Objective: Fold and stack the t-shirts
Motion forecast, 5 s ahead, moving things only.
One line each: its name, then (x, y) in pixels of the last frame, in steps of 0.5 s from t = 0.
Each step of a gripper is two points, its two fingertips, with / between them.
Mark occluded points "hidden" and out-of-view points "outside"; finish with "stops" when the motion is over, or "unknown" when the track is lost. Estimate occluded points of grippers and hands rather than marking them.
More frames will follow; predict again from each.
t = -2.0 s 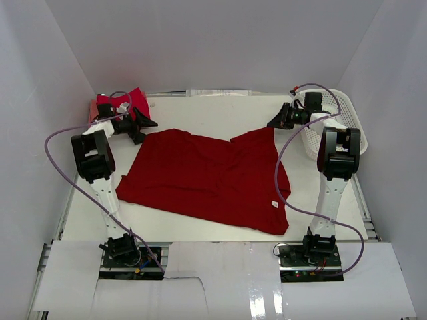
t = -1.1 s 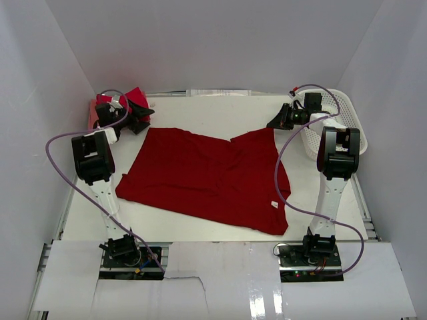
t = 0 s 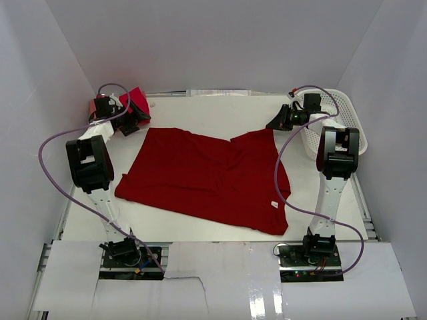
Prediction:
robot's left gripper: (139, 128)/(150, 117) (148, 131)/(158, 120) (166, 127)/(172, 116) (165, 128)/(171, 117) (155, 129)/(160, 117) (157, 128)/(161, 119) (155, 125)/(157, 121) (156, 124)/(156, 124) (153, 112)/(153, 112) (152, 121)/(152, 121) (149, 120)/(149, 120)
robot's right gripper: (267, 126)/(268, 126) (267, 126)/(267, 126) (267, 125)/(267, 125) (267, 126)/(267, 126) (266, 127)/(267, 127) (266, 127)/(267, 127) (266, 127)/(267, 127) (266, 127)/(266, 127) (268, 125)/(268, 125) (271, 139)/(271, 139) (278, 140)/(278, 140)

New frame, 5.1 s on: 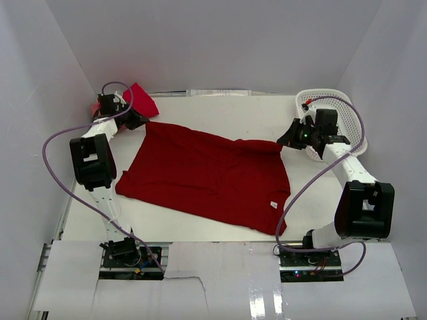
dark red t-shirt: (209, 177) (209, 178) (209, 179) (209, 183) (208, 183) (208, 186) stops
robot's left gripper: (148, 120)/(148, 120) (147, 119)/(147, 119) (147, 118)/(147, 118) (155, 124)/(155, 124) (152, 120)/(152, 120) (141, 128)/(141, 128) (140, 131)/(140, 131) (140, 137)/(140, 137) (137, 148)/(141, 144) (122, 136)/(134, 128) (162, 136)/(174, 133)
robot's right gripper: (279, 141)/(279, 141) (280, 144)/(281, 144) (281, 148)/(281, 148) (279, 152)/(280, 152) (276, 159)/(276, 159) (279, 169)/(279, 169) (284, 173)/(285, 173) (280, 183)/(281, 183) (272, 196)/(282, 200) (275, 178)/(286, 182) (276, 180)/(279, 181)

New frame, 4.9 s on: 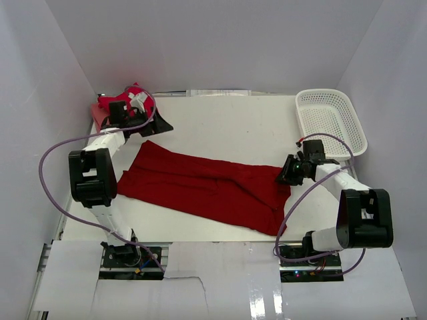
dark red t-shirt: (210, 189) (210, 187) (210, 178) (213, 168) (212, 165) (212, 165) (212, 165) (212, 165) (212, 165) (210, 167) (209, 169)
robot's left gripper: (160, 130)/(172, 128) (163, 151)/(176, 147) (163, 152)/(175, 147) (159, 145)/(169, 138) (160, 139)/(172, 133) (164, 132)/(177, 129) (161, 152)/(175, 145) (160, 156)/(175, 149) (160, 156)/(175, 150) (164, 158)/(179, 152) (167, 158)/(182, 153)
robot's right gripper: (276, 180)/(279, 181) (275, 174)/(276, 174) (273, 159)/(273, 159) (276, 145)/(276, 145) (277, 129)/(284, 132) (248, 133)/(255, 133) (245, 141)/(252, 141) (240, 143)/(247, 143) (243, 145)/(243, 145) (236, 154)/(237, 153) (236, 186)/(245, 184)

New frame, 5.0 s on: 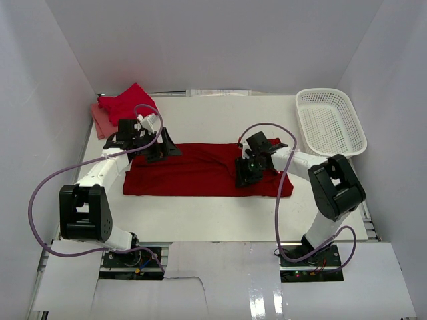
dark red t-shirt: (209, 169) (209, 169) (209, 169) (211, 170) (211, 170) (211, 170) (213, 168) (216, 165) (217, 162) (219, 156) (231, 158)
robot's left gripper: (167, 158)/(182, 153) (170, 154)/(185, 149) (221, 147)/(236, 143) (234, 155)/(247, 149) (234, 154)/(247, 148) (212, 139)/(226, 133) (168, 157)/(184, 150) (161, 168)/(179, 162) (152, 162)/(169, 155) (155, 163)/(173, 157) (199, 190)/(216, 189)
robot's right gripper: (236, 186)/(244, 184) (236, 172)/(247, 169) (242, 159)/(251, 158) (247, 171)/(257, 170) (255, 177)/(265, 176) (263, 153)/(270, 153) (268, 153)/(274, 153) (268, 145)/(274, 146) (265, 138)/(271, 139) (261, 123)/(267, 124) (261, 115)/(268, 118)

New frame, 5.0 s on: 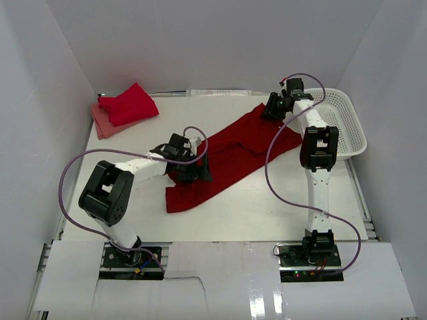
dark red t-shirt: (230, 157) (240, 173) (240, 182) (238, 184) (237, 184) (237, 184) (236, 183) (228, 172) (215, 162) stops
robot's left gripper: (194, 185)/(212, 184) (209, 219)/(226, 219) (195, 233)/(216, 232) (214, 151)/(232, 146) (245, 138)/(256, 135) (246, 136)/(257, 133) (242, 140)/(253, 137) (222, 130)/(232, 125) (198, 122)/(209, 113) (199, 103)/(210, 95) (202, 120)/(212, 112)
robot's right gripper: (262, 116)/(268, 118) (260, 112)/(267, 115) (254, 110)/(260, 114) (257, 96)/(265, 97) (277, 152)/(278, 152) (281, 164)/(282, 164) (280, 157)/(280, 157) (264, 138)/(265, 138) (239, 123)/(245, 124) (227, 139)/(234, 139) (208, 192)/(217, 190)

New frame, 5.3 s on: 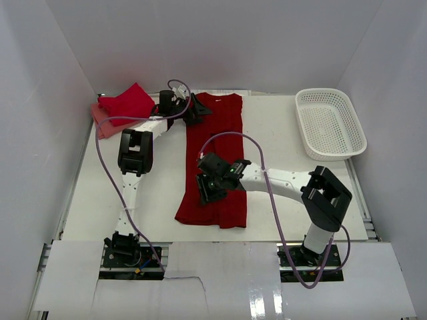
robot's right gripper: (201, 203)/(210, 200) (192, 214)/(201, 211) (192, 214)/(197, 212) (192, 214)/(198, 213) (192, 216)/(196, 214) (194, 214)/(196, 214) (197, 211)/(199, 210) (210, 215)/(212, 215) (207, 217)/(216, 216) (201, 217)/(209, 215) (209, 216)/(211, 215)

